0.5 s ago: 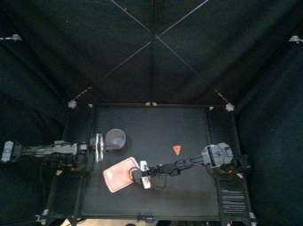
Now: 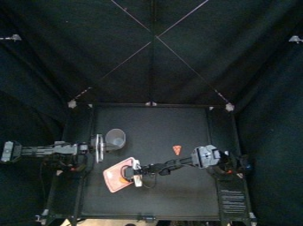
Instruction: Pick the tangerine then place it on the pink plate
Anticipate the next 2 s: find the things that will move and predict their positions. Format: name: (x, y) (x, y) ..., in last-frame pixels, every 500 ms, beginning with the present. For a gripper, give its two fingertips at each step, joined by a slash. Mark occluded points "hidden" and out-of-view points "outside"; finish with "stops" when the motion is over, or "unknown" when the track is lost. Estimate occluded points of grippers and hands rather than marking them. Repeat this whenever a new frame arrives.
right gripper: (124, 182)/(122, 171) (133, 175)/(132, 166) (150, 171)/(148, 164) (157, 170)/(155, 162) (160, 169)/(157, 162)

